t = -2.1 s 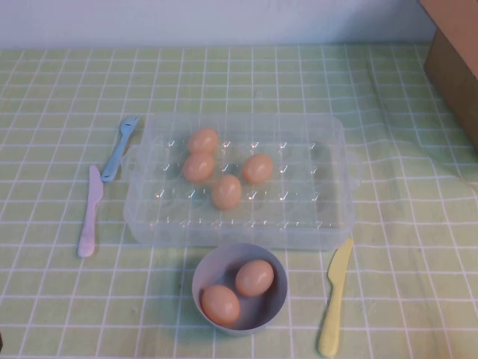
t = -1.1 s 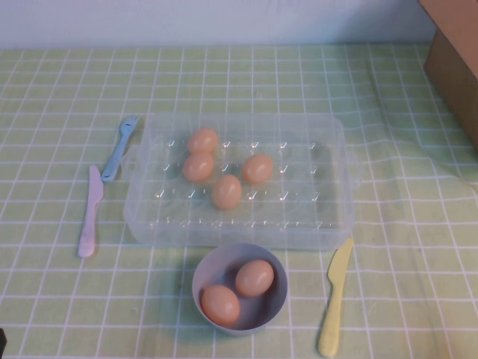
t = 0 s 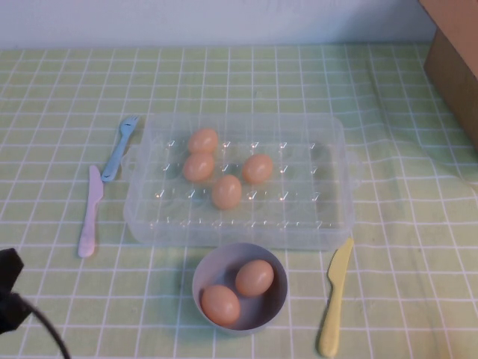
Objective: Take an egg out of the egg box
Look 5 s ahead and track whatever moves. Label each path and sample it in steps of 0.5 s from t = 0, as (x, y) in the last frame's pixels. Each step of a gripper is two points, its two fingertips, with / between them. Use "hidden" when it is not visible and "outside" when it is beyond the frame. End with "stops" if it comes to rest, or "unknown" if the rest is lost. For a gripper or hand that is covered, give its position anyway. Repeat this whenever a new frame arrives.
robot's left gripper: (11, 263)/(11, 263) (86, 190)/(86, 190) (181, 168)/(181, 168) (216, 178)/(216, 178) (210, 176)/(215, 178) (200, 178)/(234, 188) (220, 184)/(253, 198) (216, 174)/(248, 191) (216, 183)/(248, 199) (220, 186)/(245, 199) (213, 188)/(234, 200)

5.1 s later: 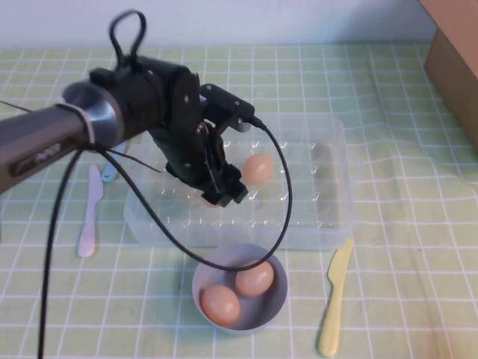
brown egg: (215, 190) (212, 194) hidden hidden hidden (253, 274) (250, 271) stops
brown egg: (254, 278) (254, 278) (254, 278) (254, 280) (256, 288) (258, 296) (261, 301) stops
robot's left gripper: (207, 186)/(227, 200) (213, 197)/(223, 222) (235, 269)/(241, 296) (234, 276)/(241, 304) (250, 276)/(259, 302) (249, 285)/(258, 311) (248, 285)/(258, 316) (260, 230)/(265, 244) (285, 171)/(286, 172) (225, 200)/(225, 200) (183, 255)/(183, 255)

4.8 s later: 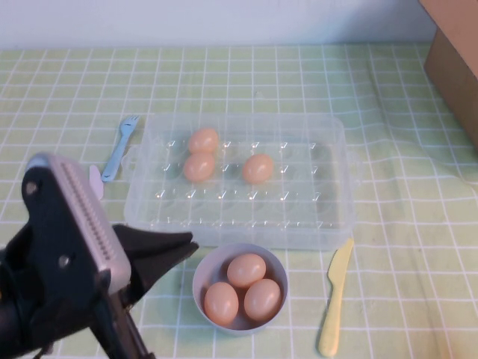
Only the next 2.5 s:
robot's left gripper: (188, 245)/(188, 245) (180, 252)/(181, 253) (73, 196)/(73, 196) outside outside outside

